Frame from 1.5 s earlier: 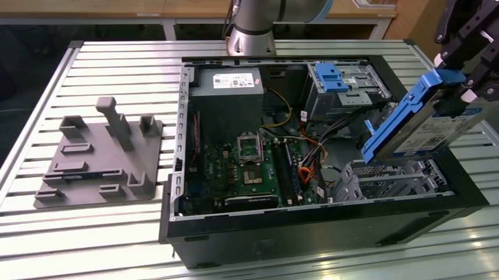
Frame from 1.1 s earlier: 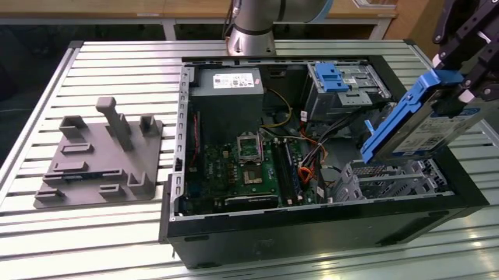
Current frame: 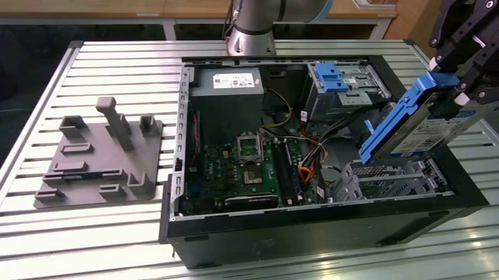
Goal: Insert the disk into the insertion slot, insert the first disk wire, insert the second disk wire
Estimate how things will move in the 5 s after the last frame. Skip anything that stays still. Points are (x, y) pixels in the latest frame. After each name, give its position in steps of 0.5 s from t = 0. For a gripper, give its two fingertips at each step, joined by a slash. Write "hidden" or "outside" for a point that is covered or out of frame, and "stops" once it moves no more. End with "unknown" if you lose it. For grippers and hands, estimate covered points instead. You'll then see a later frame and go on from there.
hard disk in blue caddy: (428, 121) (427, 123) (427, 123) (426, 124) (425, 125) (424, 125) (424, 126) (423, 127) stops
gripper: (425, 93)/(437, 111) (424, 95)/(437, 112) (423, 96)/(435, 114) (422, 97)/(435, 115) (421, 98)/(434, 116) (420, 100)/(433, 117) (420, 100)/(432, 118) (419, 101)/(431, 119) (419, 102)/(431, 120) stops

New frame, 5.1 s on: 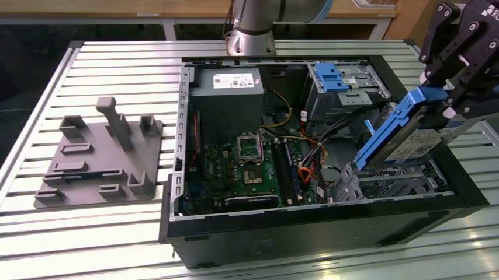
hard disk in blue caddy: (419, 129) (419, 130) (418, 132) (417, 133) (417, 134) (416, 135) (415, 136) (414, 137) (413, 138) stops
gripper: (416, 105)/(427, 123) (415, 107)/(426, 124) (414, 108)/(425, 125) (413, 109)/(424, 126) (412, 110)/(423, 128) (411, 111)/(422, 129) (410, 113)/(421, 130) (410, 114)/(420, 131) (409, 115)/(419, 132) (408, 117)/(418, 134) (407, 119)/(417, 136)

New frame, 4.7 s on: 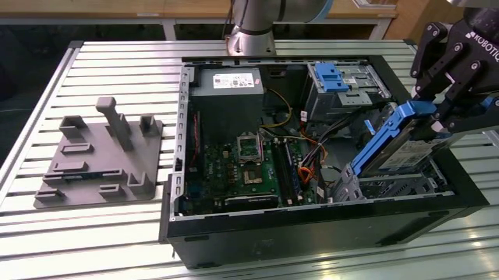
hard disk in blue caddy: (412, 140) (410, 142) (409, 144) (407, 146) (405, 149) (402, 152) (398, 156) (385, 172) (375, 185) stops
gripper: (407, 118)/(418, 135) (406, 120)/(416, 137) (404, 122)/(414, 139) (402, 125)/(412, 142) (400, 128)/(409, 145) (396, 132)/(406, 149) (395, 135)/(404, 152) (393, 130)/(406, 156) stops

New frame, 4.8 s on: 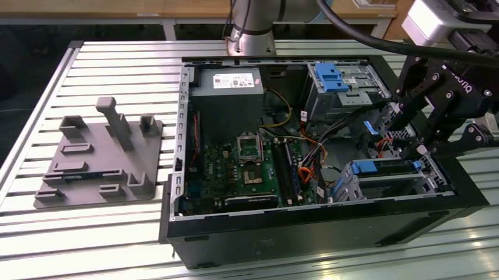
gripper: (393, 131)/(406, 156) (393, 131)/(406, 156) (393, 131)/(406, 156) (389, 128)/(402, 152) (384, 120)/(396, 142) (383, 124)/(396, 146) (385, 126)/(399, 147) (390, 123)/(404, 144) (398, 123)/(413, 143) (402, 126)/(418, 146) (407, 132)/(425, 152)

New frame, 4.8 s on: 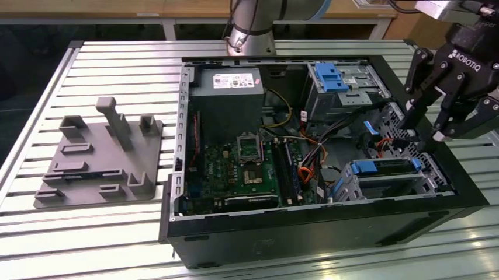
gripper: (406, 130)/(423, 150) (407, 132)/(422, 152) (403, 128)/(418, 146) (401, 124)/(416, 142) (403, 126)/(418, 143) (406, 128)/(422, 145) (407, 126)/(422, 144) (405, 127)/(419, 144) (402, 127)/(415, 143) (400, 128)/(413, 144) (399, 131)/(412, 147)

